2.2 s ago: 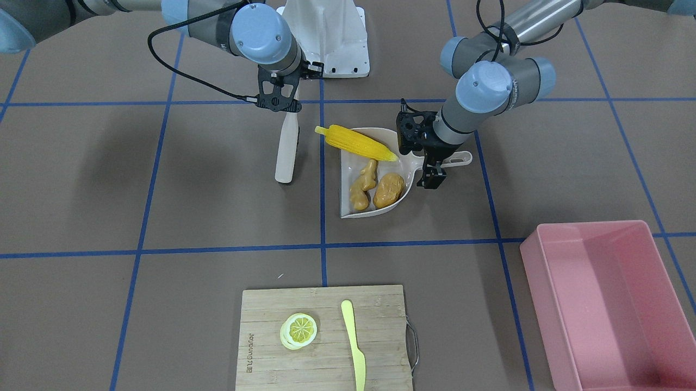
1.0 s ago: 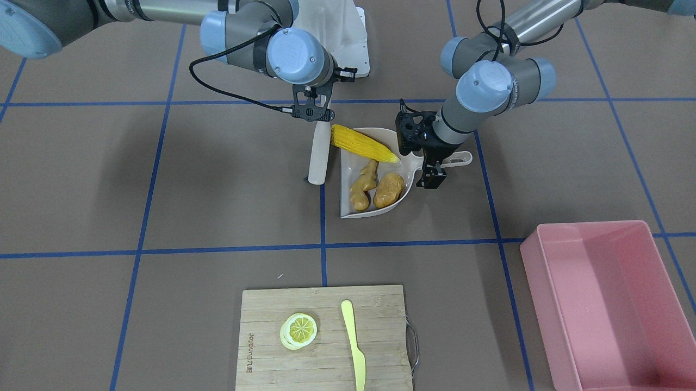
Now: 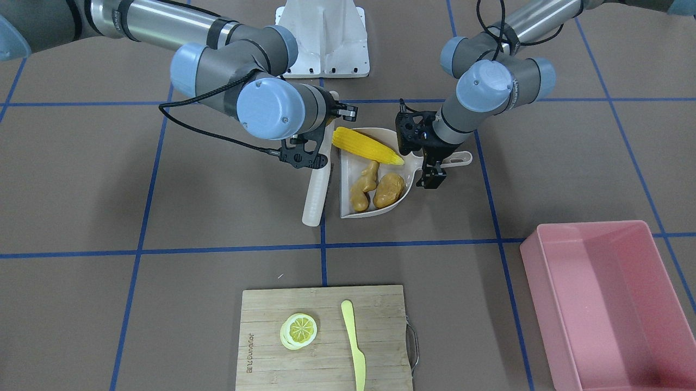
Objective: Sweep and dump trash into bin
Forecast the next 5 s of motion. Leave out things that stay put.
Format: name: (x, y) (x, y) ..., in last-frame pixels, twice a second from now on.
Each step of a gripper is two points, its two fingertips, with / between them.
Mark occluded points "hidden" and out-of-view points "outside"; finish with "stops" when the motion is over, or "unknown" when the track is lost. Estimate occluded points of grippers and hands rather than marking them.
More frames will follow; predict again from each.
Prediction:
white brush with black bristles: (319, 179) (245, 170) (174, 166) (109, 170) (43, 174) (2, 177) (3, 177) (5, 178) (8, 179) stops
yellow corn cob: (364, 144) (364, 144) (364, 144) (364, 144) (364, 144) (364, 144) (364, 144) (361, 154) (357, 167) (354, 177) (353, 177)
tan ginger root: (363, 187) (363, 187) (363, 187) (363, 187) (363, 187) (363, 187) (363, 187) (361, 193) (357, 201) (354, 207) (352, 207)
robot's left gripper: (419, 184)/(414, 151) (420, 184)/(414, 152) (423, 186)/(417, 157) (423, 185)/(418, 162) (424, 184)/(419, 162) (422, 182)/(418, 163) (421, 182)/(416, 162) (418, 181)/(414, 162) stops
robot's right gripper: (340, 111)/(329, 109) (269, 99)/(258, 98) (164, 92)/(151, 91) (78, 95)/(64, 95) (27, 105)/(14, 106) (10, 115)/outside (15, 114)/(4, 115) (20, 116)/(10, 117) (23, 122)/(13, 123) (28, 124)/(17, 124) (35, 122)/(10, 124)

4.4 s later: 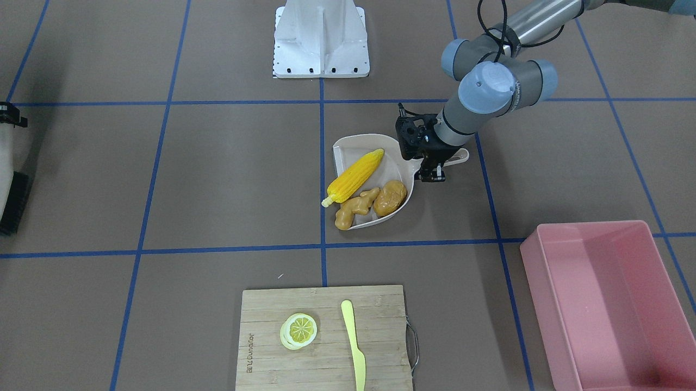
white dustpan: (380, 177) (379, 177) (378, 177) (373, 174) (366, 169) (358, 164) (431, 178) (523, 196) (614, 214) (623, 212) (613, 206)
yellow corn cob: (355, 177) (354, 177) (353, 177) (348, 174) (341, 167) (333, 161) (414, 179) (516, 202) (617, 226) (629, 233) (621, 236)
tan ginger root: (355, 207) (352, 207) (350, 207) (345, 204) (338, 199) (331, 194) (424, 208) (538, 226) (653, 244) (661, 243) (644, 238)
brown potato: (389, 198) (387, 197) (385, 197) (382, 194) (377, 188) (373, 182) (445, 186) (535, 192) (625, 198) (635, 196) (628, 193)
robot's left gripper: (416, 177)/(413, 166) (415, 178)/(412, 166) (413, 177)/(410, 165) (410, 175)/(408, 163) (403, 170)/(401, 158) (400, 166)/(396, 153) (411, 170)/(404, 157) (492, 193)/(478, 180) (626, 183)/(608, 174) (640, 160)/(625, 153) (619, 135)/(607, 129)
robot's right gripper: (27, 124)/(16, 124) (34, 123)/(12, 124) (36, 122)/(4, 124) (14, 123)/outside outside outside outside outside outside outside outside

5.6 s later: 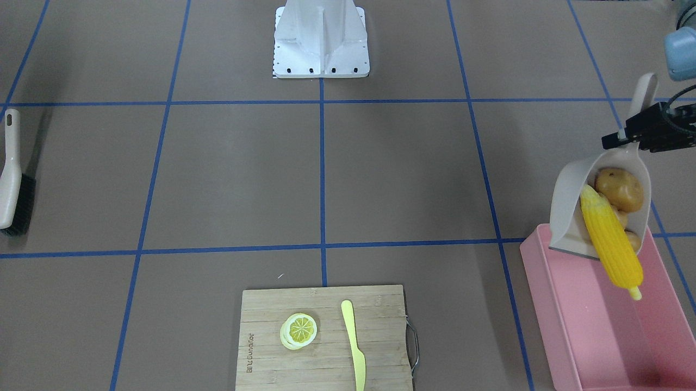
white dustpan: (601, 199) (600, 202) (599, 204) (595, 200) (585, 177) (561, 167) (509, 168) (439, 172) (394, 173) (391, 170) (388, 167)
yellow corn cob: (611, 240) (606, 274) (602, 309) (598, 333) stops
tan ginger root: (624, 231) (611, 262) (599, 292) (589, 314) stops
brown potato: (619, 190) (612, 213) (605, 236) (600, 253) stops
robot's left gripper: (610, 149)/(602, 144) (603, 163)/(599, 159) (602, 159)/(599, 155) (603, 157)/(601, 152) (600, 134)/(596, 126) (585, 121)/(575, 107) (532, 159)/(520, 144) (456, 176)/(448, 163) (440, 172)/(435, 159) (430, 169)/(427, 156) (426, 174)/(426, 161)

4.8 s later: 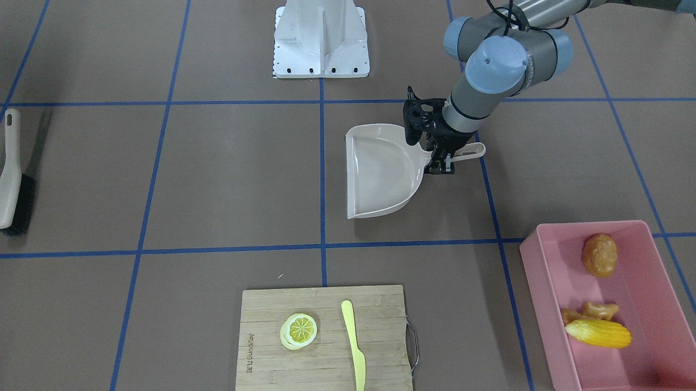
robot's left gripper: (428, 172)/(426, 159) (425, 173)/(426, 161) (423, 172)/(423, 160) (423, 173)/(422, 161) (421, 174)/(420, 161) (421, 175)/(420, 163) (422, 181)/(421, 158) (430, 184)/(428, 149) (501, 202)/(486, 164) outside/(660, 177) outside

